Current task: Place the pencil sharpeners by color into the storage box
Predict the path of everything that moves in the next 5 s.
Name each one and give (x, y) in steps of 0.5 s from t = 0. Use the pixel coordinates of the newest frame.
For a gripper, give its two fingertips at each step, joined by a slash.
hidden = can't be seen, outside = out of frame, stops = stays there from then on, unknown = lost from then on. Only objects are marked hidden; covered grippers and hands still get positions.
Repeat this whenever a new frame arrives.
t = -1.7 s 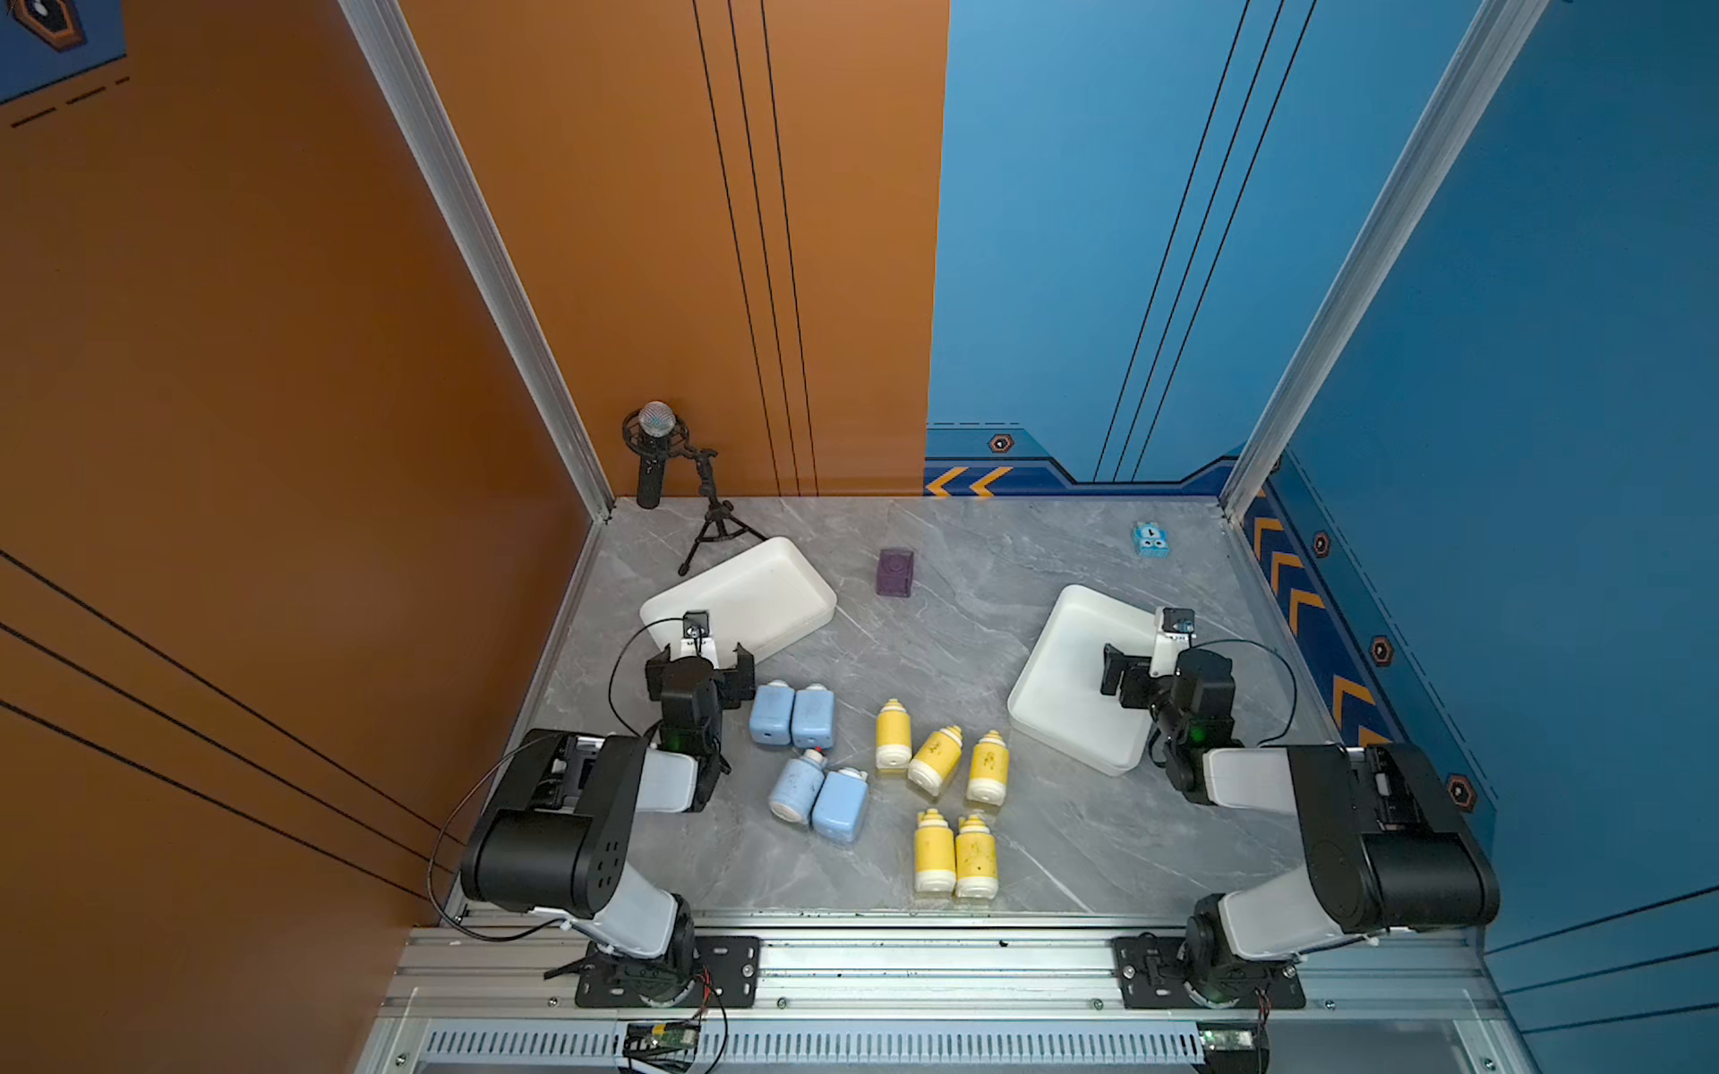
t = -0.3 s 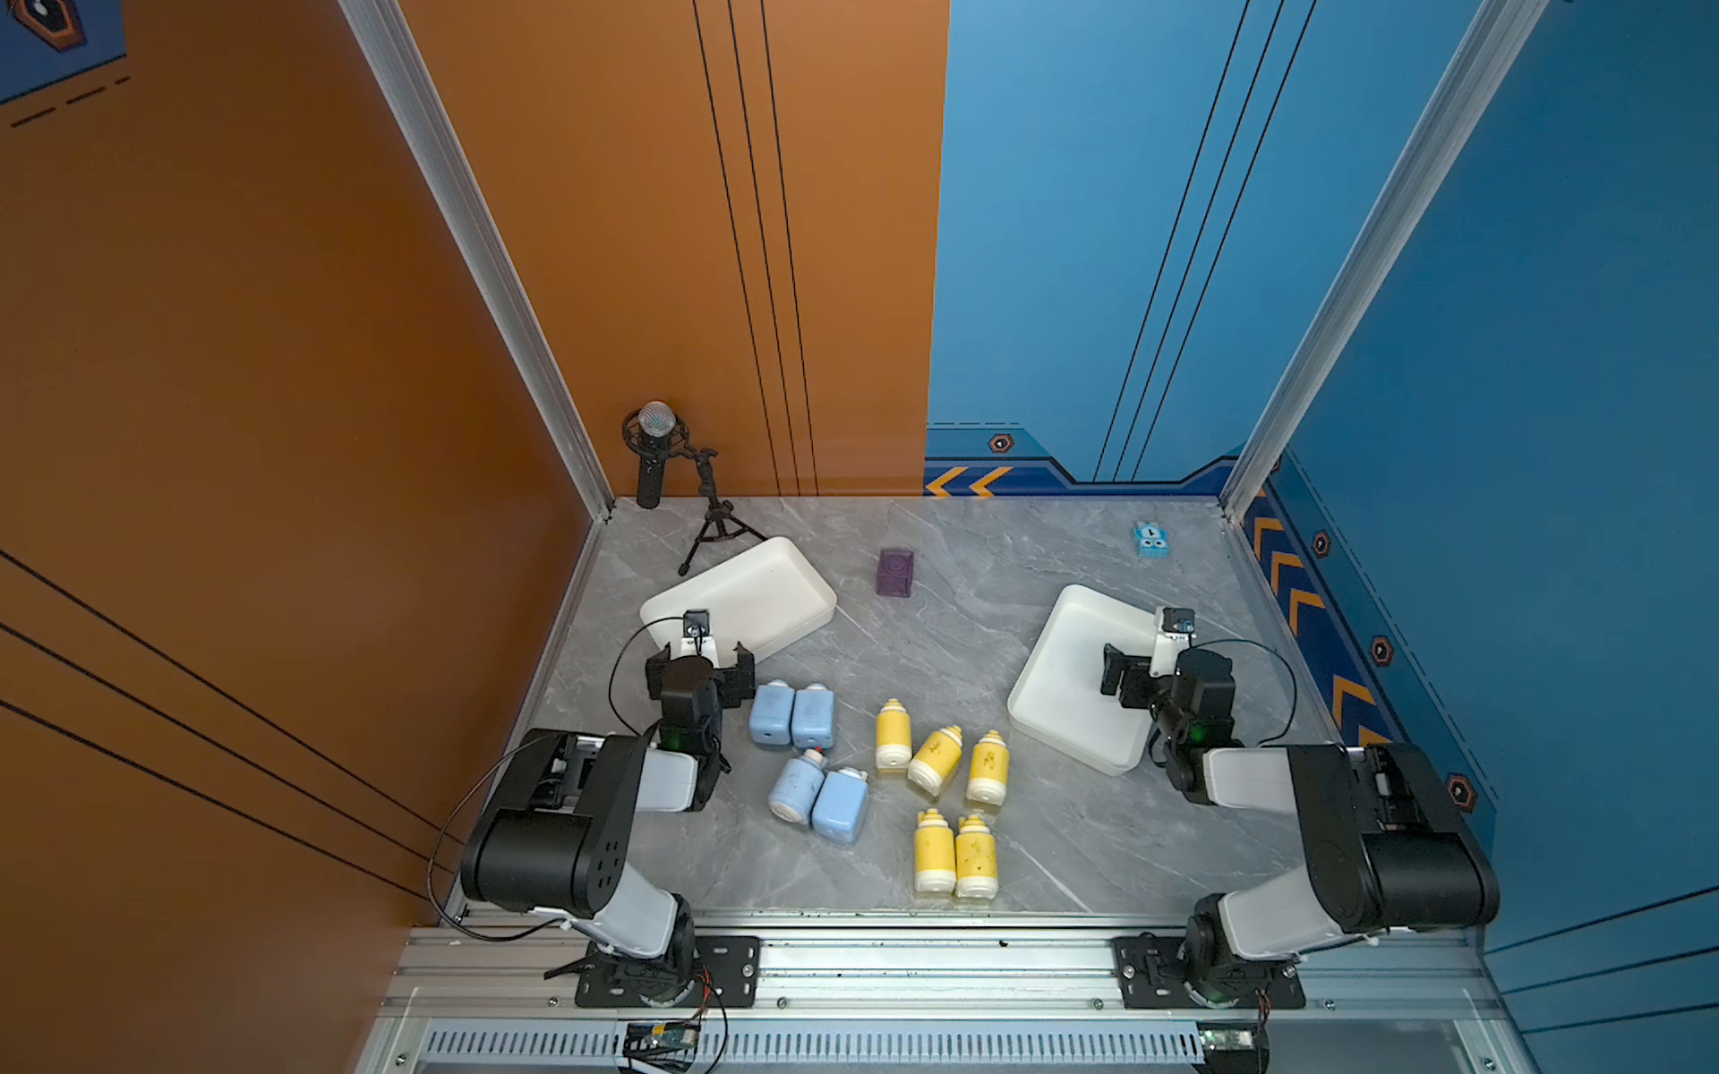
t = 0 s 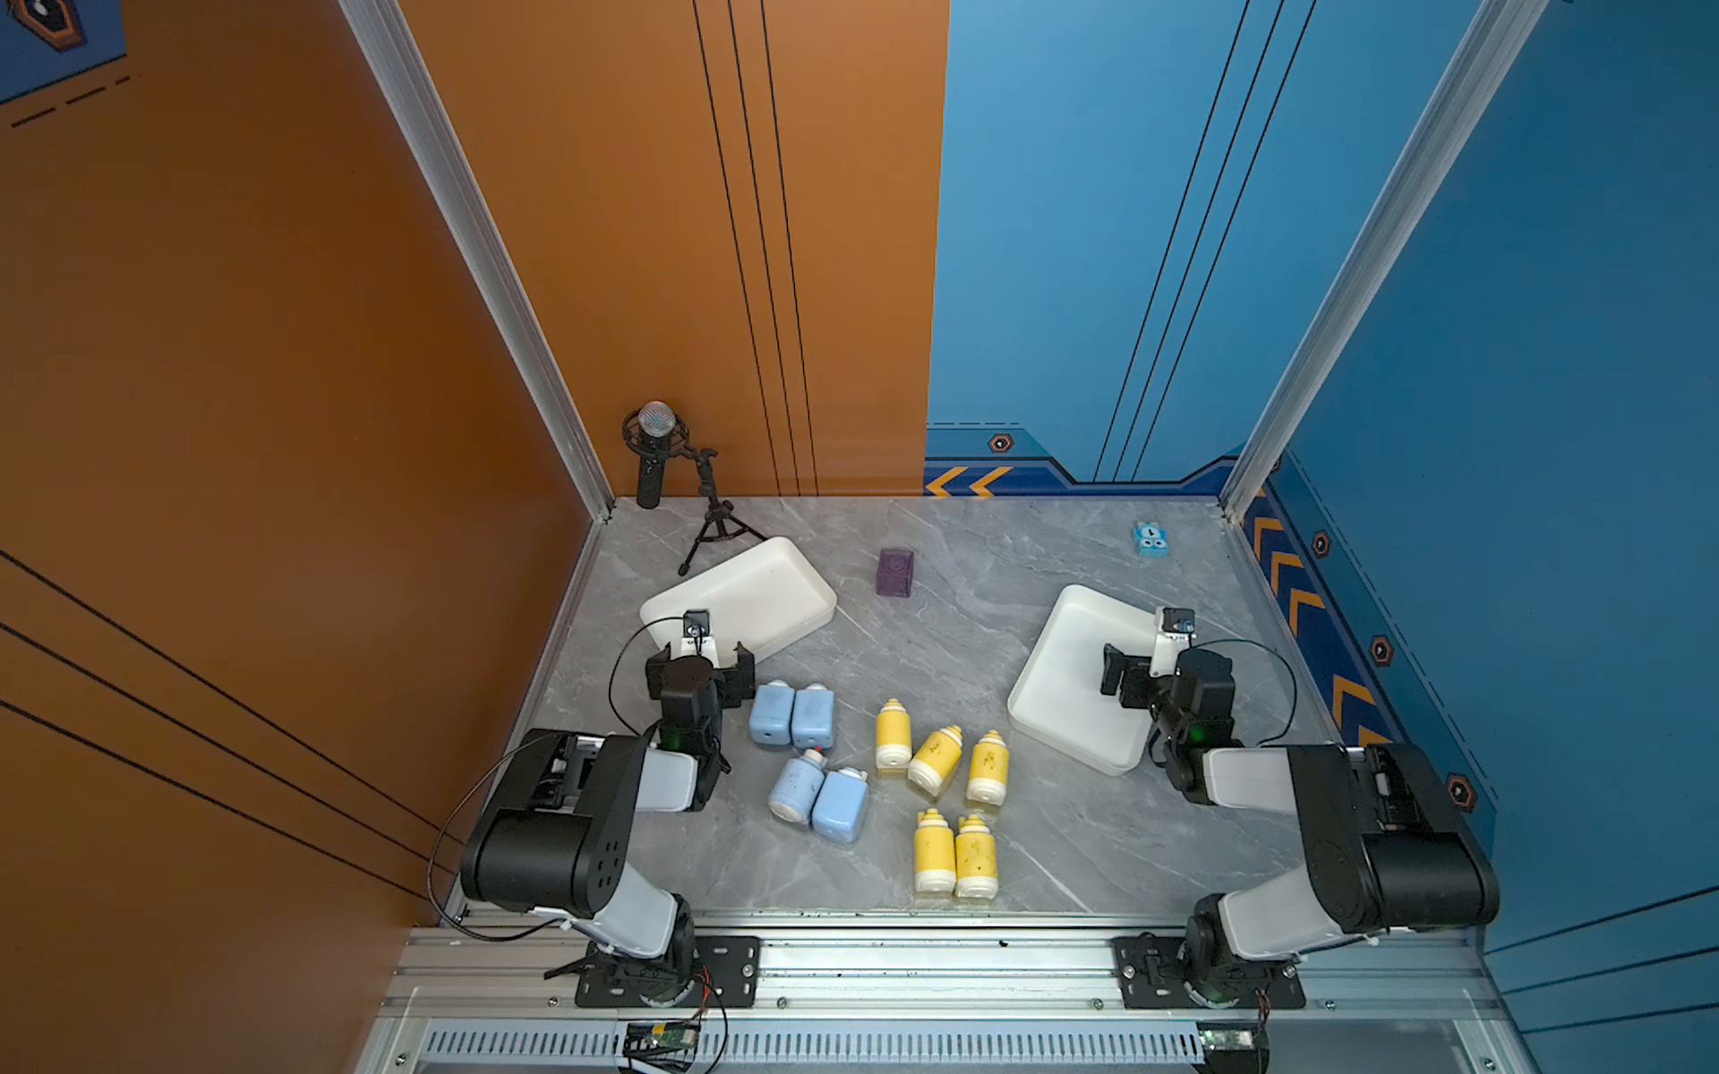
white storage tray: (1091, 679) (1091, 679) (1091, 679) (1091, 679) (1091, 679) (1091, 679) (1093, 679) (1116, 689) (1149, 719) (1139, 707) (1136, 706)
robot's left gripper: (674, 649)/(739, 646) (674, 649)/(739, 646) (658, 622)/(732, 612) (606, 604)/(682, 578) (638, 622)/(704, 593) (632, 636)/(699, 606) stops
robot's right gripper: (1108, 648)/(1172, 651) (1108, 648)/(1172, 651) (1145, 571)/(1210, 593) (1102, 644)/(1177, 653) (1063, 726)/(1126, 713) (1054, 746)/(1103, 731) (1048, 747)/(1088, 738) (1055, 750)/(1072, 747) (1057, 742)/(1060, 742) (1035, 713)/(1038, 713) (1027, 703)/(1052, 703)

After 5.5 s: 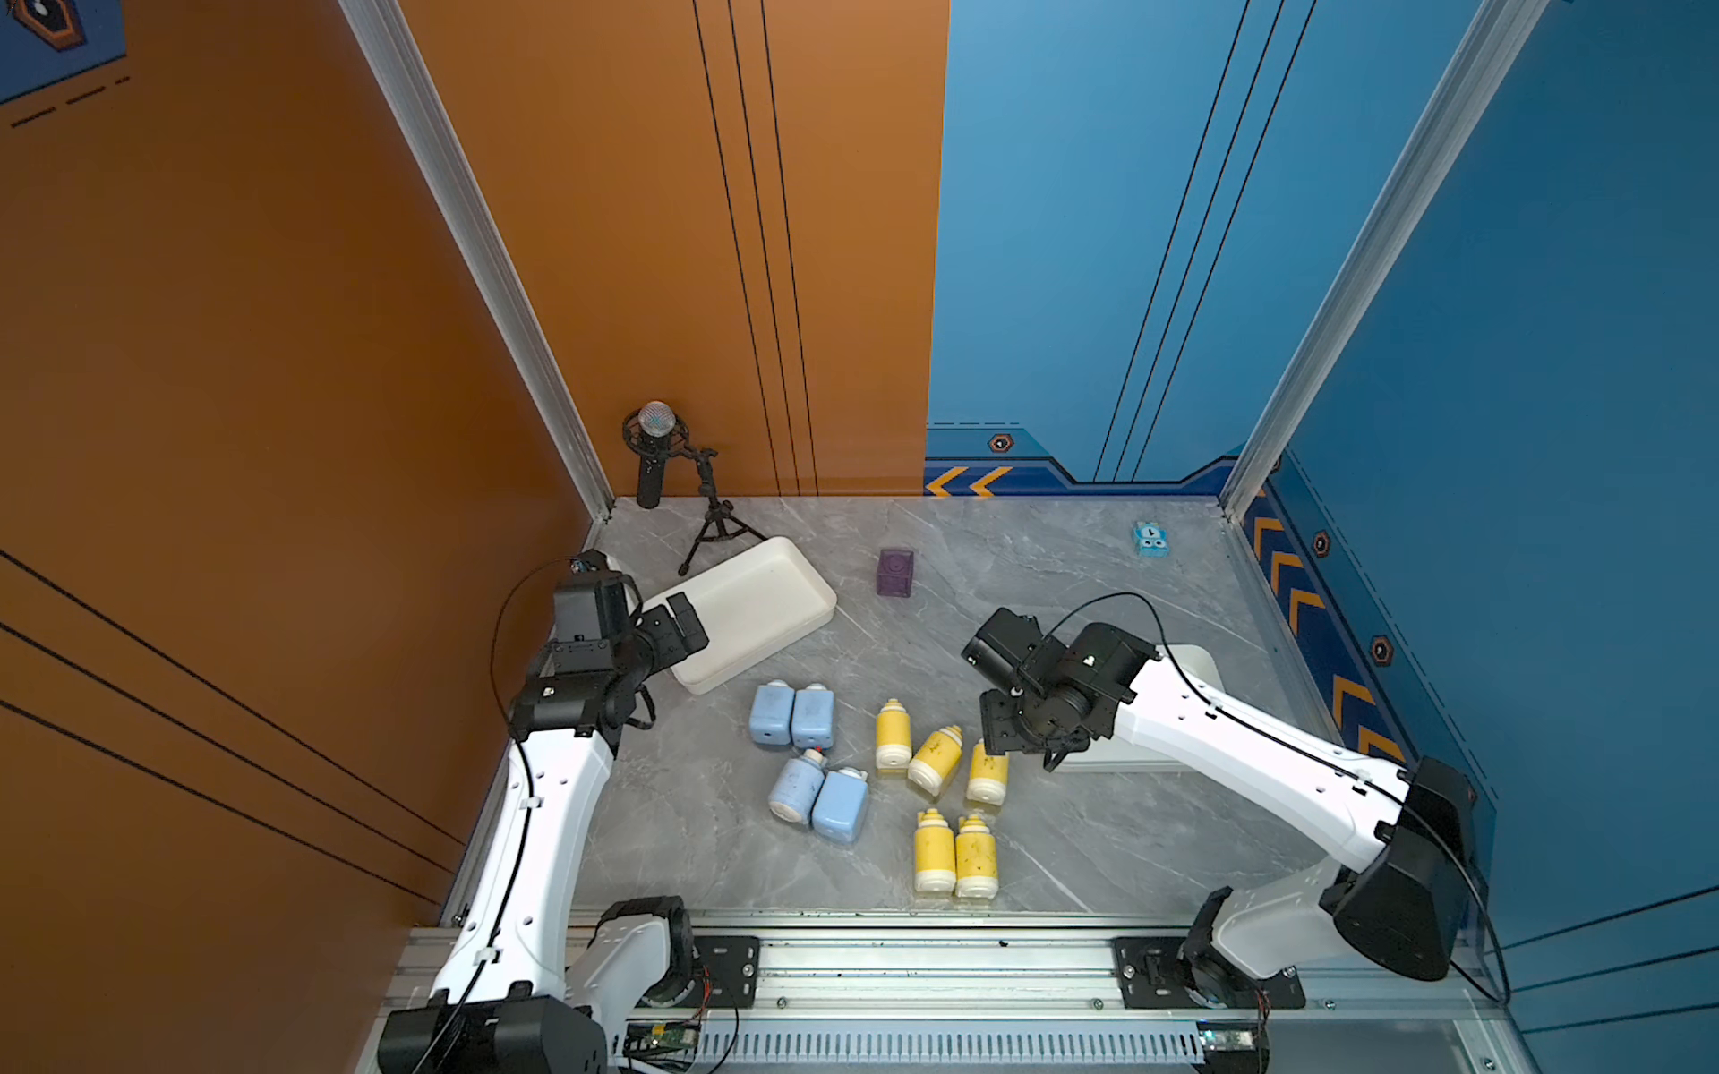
yellow pencil sharpener: (988, 771) (988, 771) (988, 771) (989, 771) (992, 769) (1002, 753) (1043, 718) (1073, 721) stops
robot's right gripper: (993, 734)/(1044, 732) (983, 755)/(1035, 753) (972, 765)/(1022, 763) (970, 773)/(1009, 772) (972, 777)/(1006, 776) (978, 766)/(1013, 761) (1037, 725)/(1073, 720) (1069, 722)/(1104, 718) (1064, 726)/(1098, 723) stops

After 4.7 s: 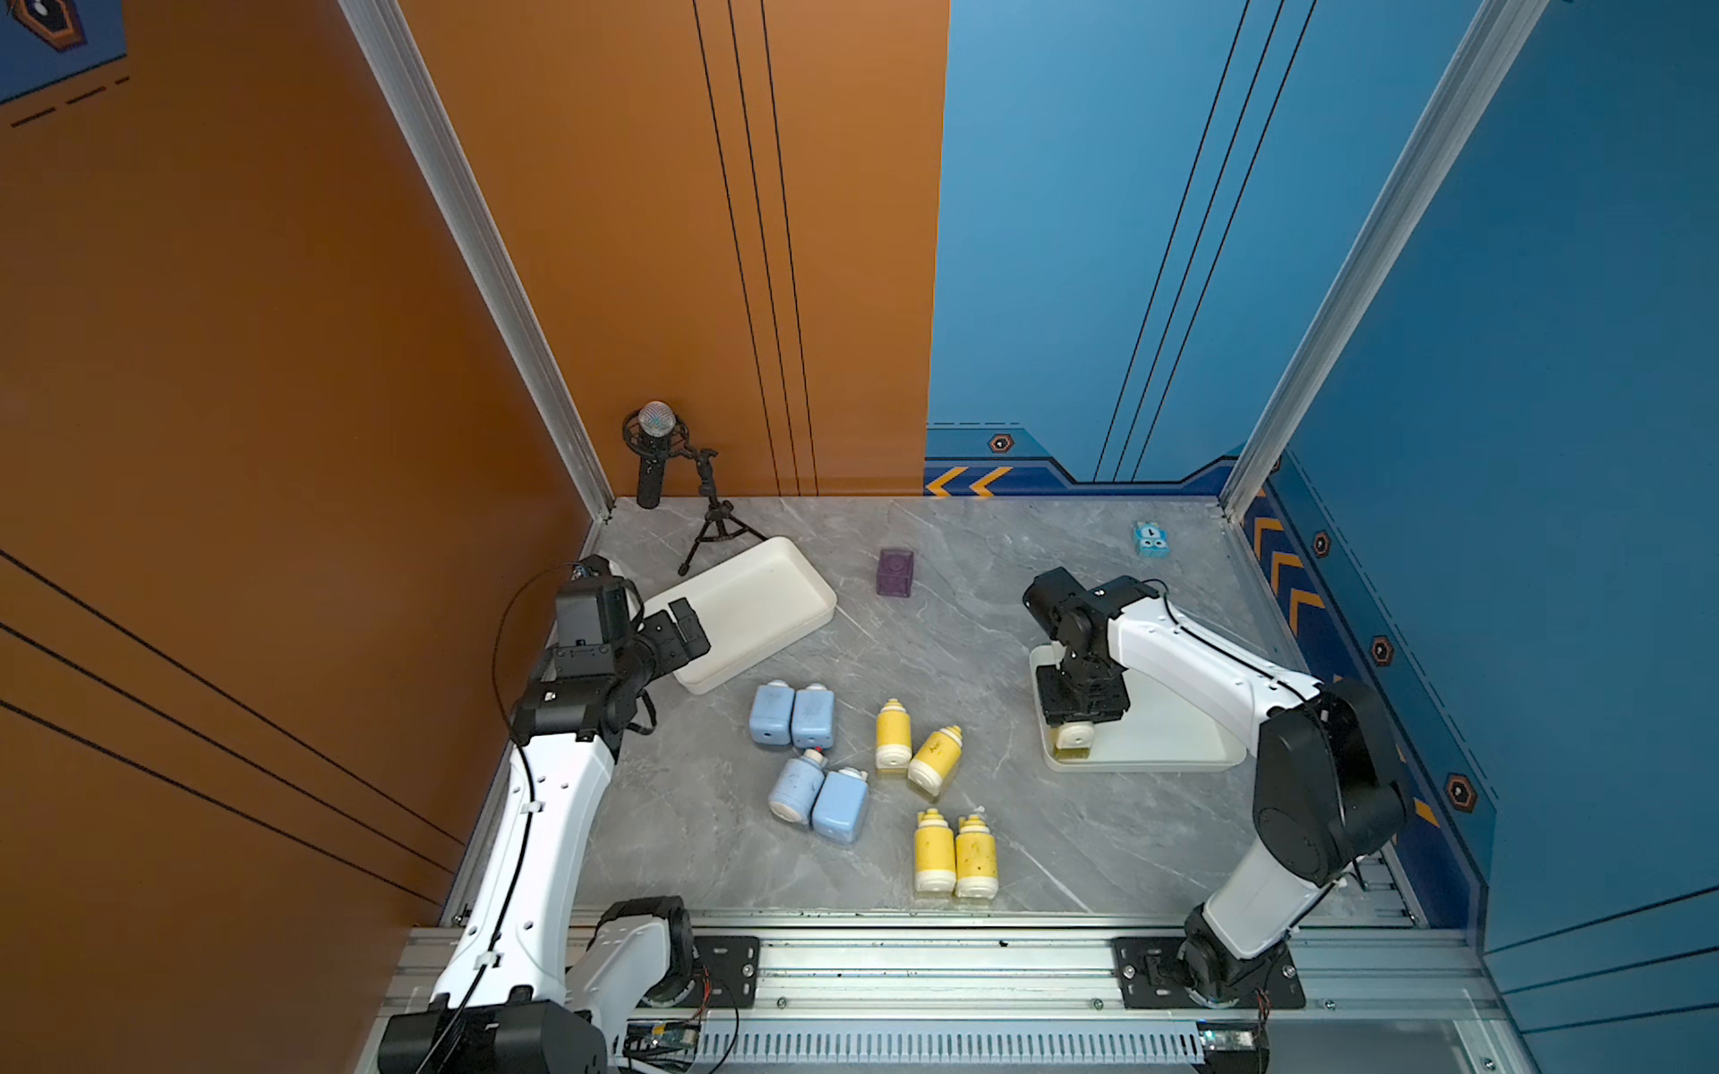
robot's right gripper: (1055, 723)/(1089, 721) (1053, 732)/(1087, 731) (1053, 732)/(1086, 731) (1049, 732)/(1091, 732) (1057, 715)/(1106, 714) (1008, 824)/(1063, 818) (978, 839)/(1033, 839) (958, 847)/(1010, 848) (961, 858)/(1008, 859) (961, 860)/(998, 861) (973, 854)/(1010, 853)

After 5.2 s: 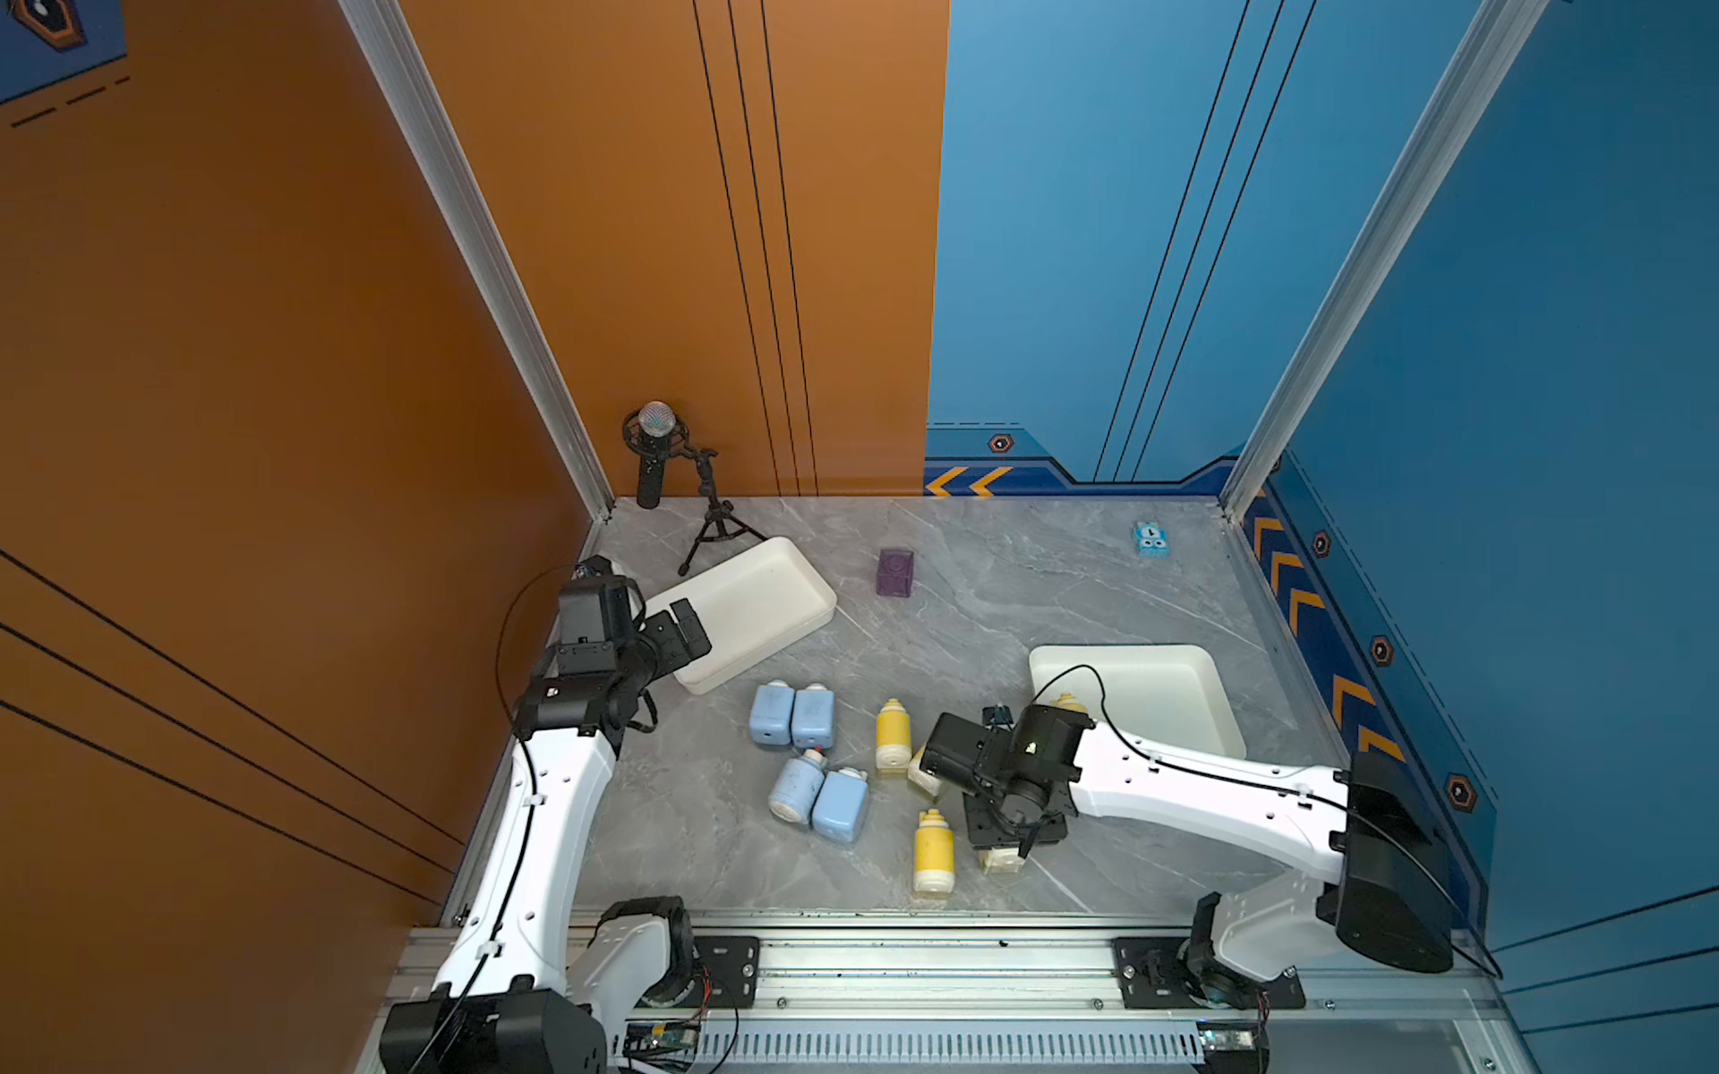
yellow pencil sharpener: (999, 830) (1064, 741) (1129, 704) (1137, 706) (1130, 706) (1123, 712) (1116, 721) stops
robot's right gripper: (984, 831)/(1022, 828) (1045, 735)/(1083, 732) (1114, 703)/(1152, 700) (1120, 706)/(1156, 702) (1111, 706)/(1146, 702) (1103, 711)/(1137, 709) (1096, 720)/(1130, 719) (1094, 726)/(1127, 725) (1093, 727)/(1128, 725) (1092, 726)/(1130, 725) (1099, 712)/(1141, 713)

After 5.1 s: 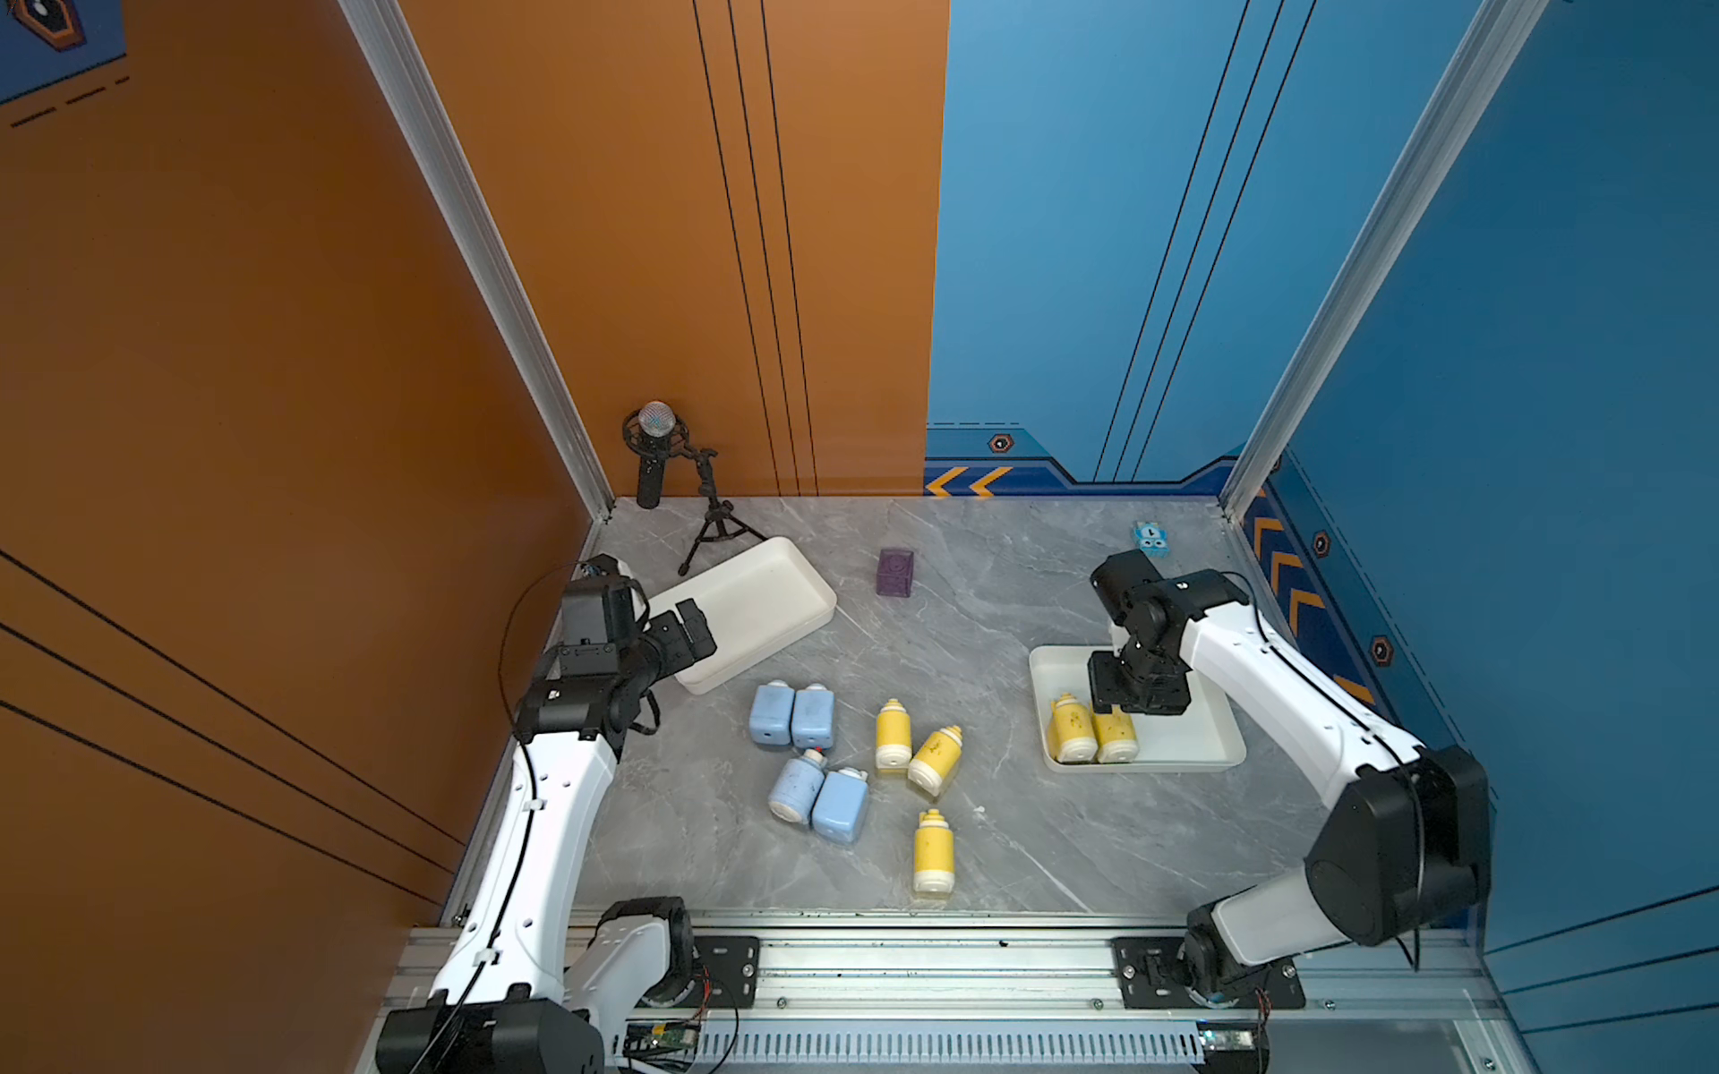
yellow pencil sharpener: (932, 854) (932, 854) (932, 854) (932, 854) (932, 854) (970, 808) (1136, 700) (1175, 694) (1196, 695) (1204, 703) (1210, 714)
robot's right gripper: (1099, 709)/(1143, 710) (999, 780)/(1055, 773) (932, 823)/(994, 818) (904, 840)/(963, 836) (915, 865)/(950, 862) (954, 821)/(991, 815) (1117, 706)/(1157, 704) (1184, 703)/(1223, 703) (1179, 709)/(1214, 705) (1184, 712)/(1219, 710) (1198, 721)/(1233, 720)

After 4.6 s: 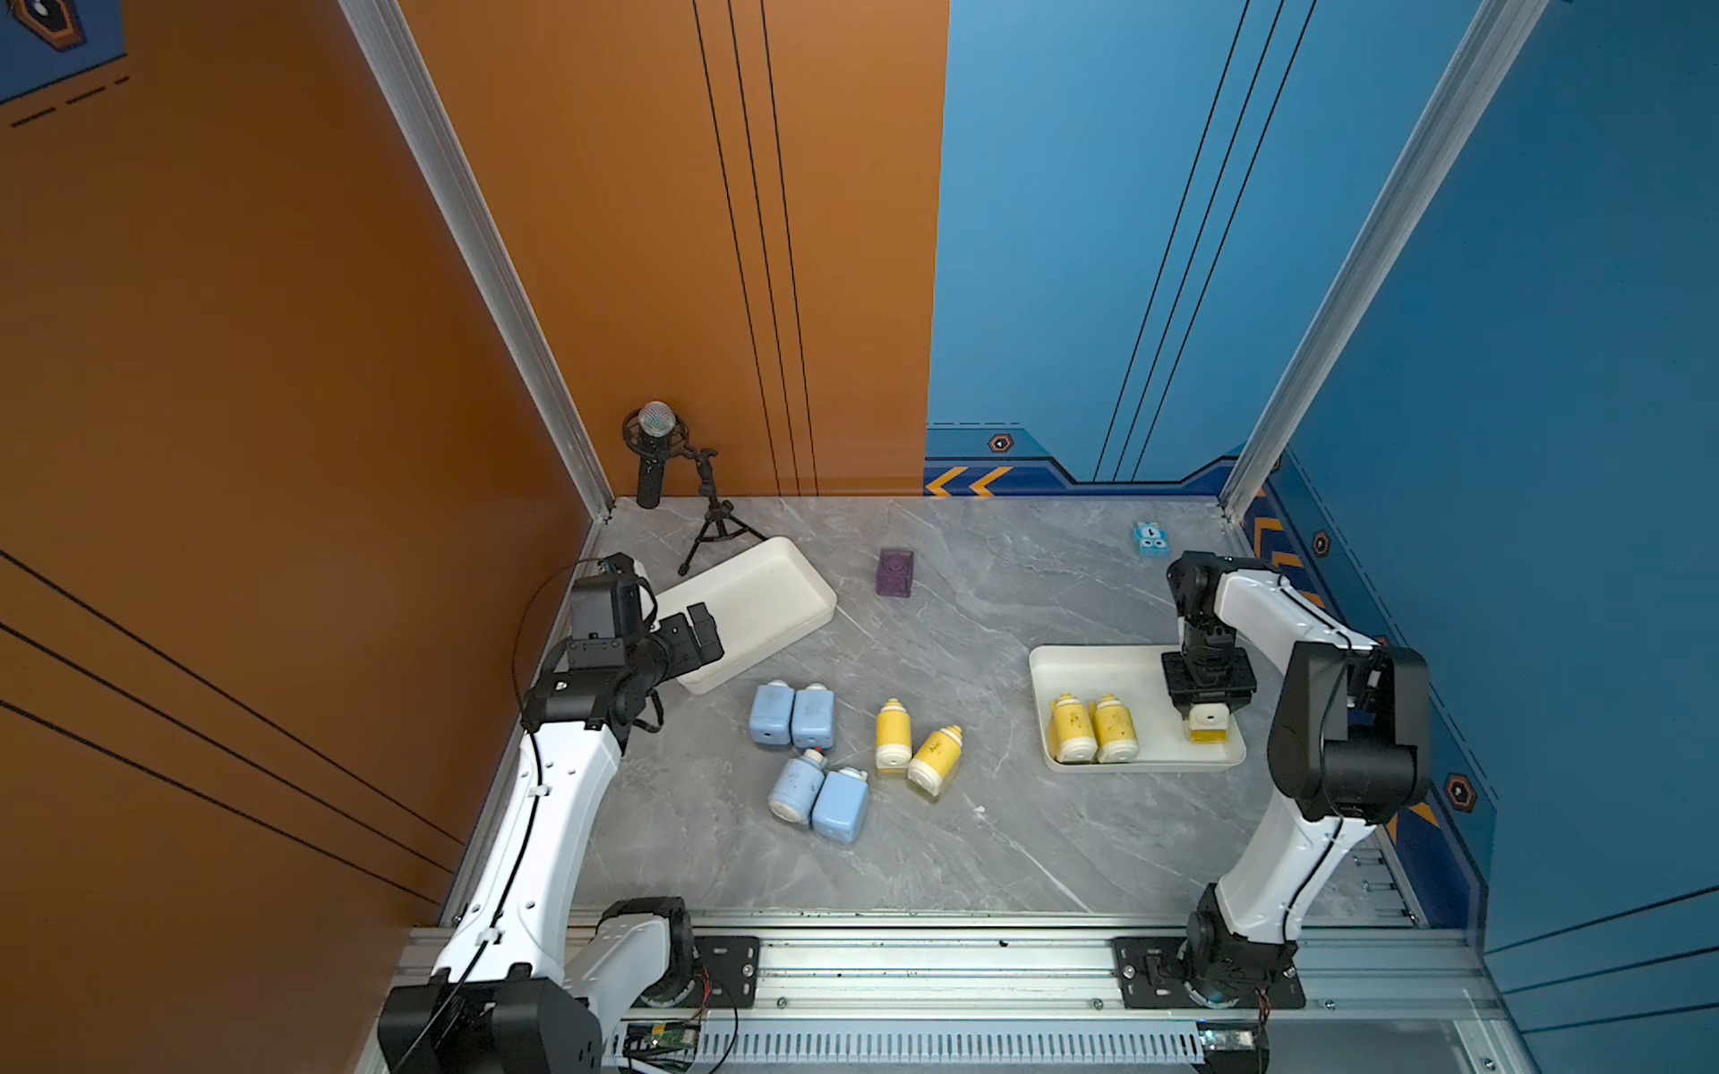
robot's right gripper: (1188, 715)/(1223, 714) (1196, 724)/(1232, 725) (1196, 730)/(1231, 731) (1195, 731)/(1232, 732) (1192, 736)/(1233, 736) (1194, 720)/(1235, 718) (1193, 710)/(1235, 703) (1155, 641)/(1198, 633) (991, 717)/(1040, 715) (937, 729)/(986, 746) (928, 739)/(975, 759)

